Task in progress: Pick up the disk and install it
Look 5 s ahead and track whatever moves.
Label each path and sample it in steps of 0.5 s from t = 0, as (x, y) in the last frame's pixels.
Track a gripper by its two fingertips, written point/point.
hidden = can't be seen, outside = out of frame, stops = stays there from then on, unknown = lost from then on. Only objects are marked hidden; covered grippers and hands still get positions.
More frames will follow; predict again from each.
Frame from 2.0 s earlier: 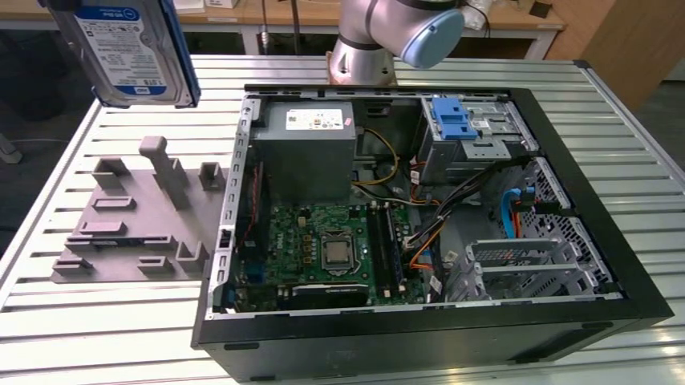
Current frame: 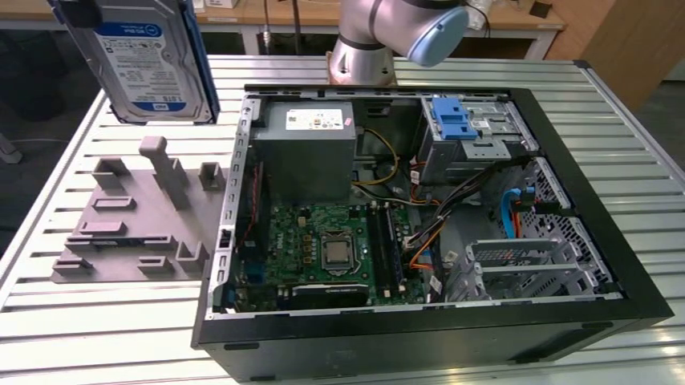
hard disk in blue caddy: (148, 57) (161, 57) (178, 58) (196, 59) (214, 60) (234, 61) (255, 62) (275, 63) (296, 64) (317, 65) (338, 66)
gripper: (104, 14)/(92, 28) (119, 16)/(108, 31) (140, 18)/(130, 32) (161, 19)/(153, 34) (182, 20)/(175, 35) (203, 22)/(197, 37) (224, 24)/(219, 39) (245, 25)/(241, 40) (266, 26)/(263, 42) (286, 28)/(284, 43) (306, 30)/(306, 45)

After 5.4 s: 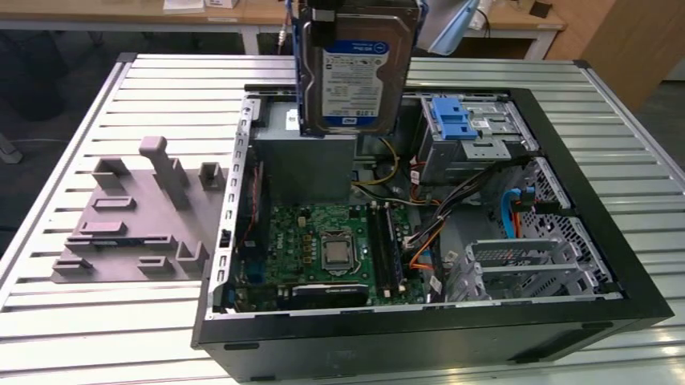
hard disk in blue caddy: (355, 66) (368, 70) (375, 73) (375, 73) (375, 73) (376, 76) (379, 89) (383, 103) (393, 111) (404, 118) (414, 126)
gripper: (323, 31)/(323, 46) (338, 34)/(339, 49) (340, 39)/(342, 55) (341, 39)/(342, 55) (341, 39)/(342, 55) (341, 40)/(342, 56) (343, 53)/(344, 71) (348, 66)/(350, 85) (365, 70)/(368, 89) (368, 81)/(371, 100) (371, 95)/(374, 116)

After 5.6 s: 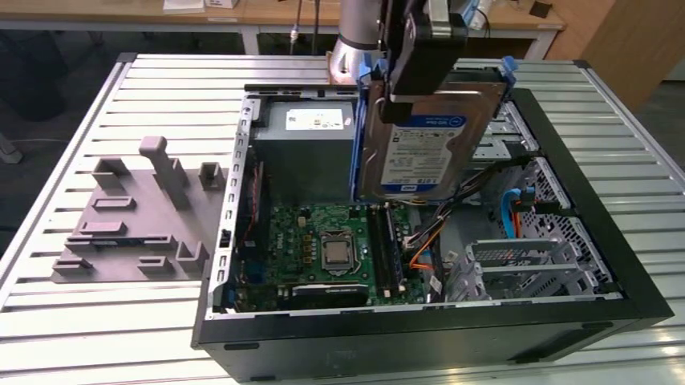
hard disk in blue caddy: (426, 135) (431, 149) (440, 160) (454, 168) (469, 175) (478, 186) (496, 188) (515, 189) (530, 190) (540, 191) (544, 191)
gripper: (390, 99)/(394, 120) (394, 111)/(398, 134) (398, 126)/(403, 150) (414, 132)/(420, 157) (430, 137)/(437, 162) (436, 151)/(444, 178) (457, 153)/(466, 180) (474, 154)/(485, 181) (489, 156)/(500, 182) (505, 157)/(517, 184) (506, 158)/(518, 184)

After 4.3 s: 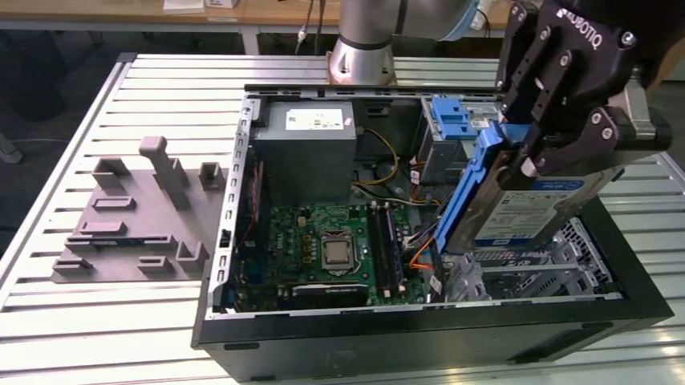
hard disk in blue caddy: (538, 190) (542, 191) (548, 192) (556, 193) (565, 194) (573, 195) (578, 197) (579, 199) (579, 202) (578, 205) (576, 207)
gripper: (500, 157)/(512, 183) (506, 157)/(518, 184) (509, 159)/(521, 185) (525, 160)/(538, 186) (540, 162)/(553, 188) (546, 163)/(560, 189) (548, 165)/(562, 191) (548, 168)/(562, 193) (548, 171)/(562, 196) (547, 174)/(561, 199) (546, 176)/(559, 201)

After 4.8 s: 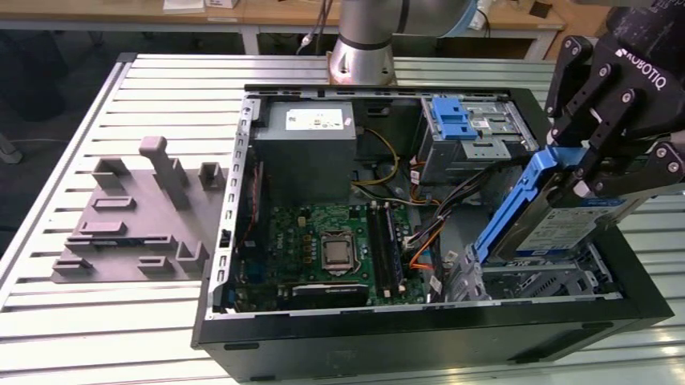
hard disk in blue caddy: (577, 206) (575, 208) (573, 210) (572, 211) (571, 213) (569, 215) (567, 216) (566, 217) (564, 220) stops
gripper: (546, 175)/(560, 200) (545, 176)/(559, 202) (544, 177)/(558, 203) (543, 179)/(557, 204) (543, 180)/(556, 205) (541, 181)/(555, 207) (540, 183)/(553, 208) (539, 185)/(552, 210) (538, 187)/(551, 212) stops

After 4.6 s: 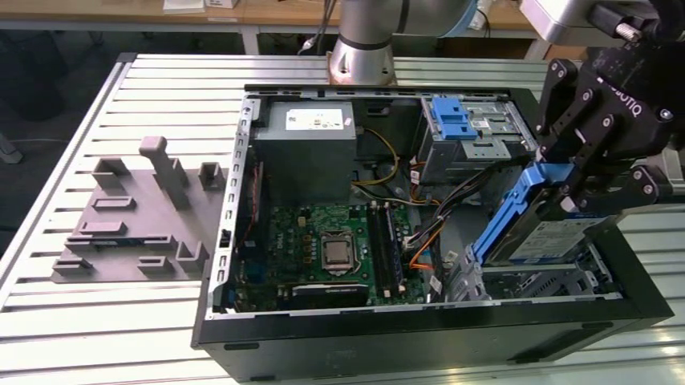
hard disk in blue caddy: (562, 221) (560, 223) (558, 224) (557, 226) (555, 228) (553, 230) (551, 232) (549, 234) (547, 236) (544, 239) (541, 241)
gripper: (536, 188)/(549, 214) (535, 191)/(547, 216) (533, 192)/(546, 217) (532, 194)/(544, 219) (530, 197)/(542, 221) (528, 199)/(540, 224) (527, 201)/(538, 226) (525, 204)/(536, 228) (523, 206)/(534, 231) (521, 209)/(532, 233) (519, 212)/(530, 236)

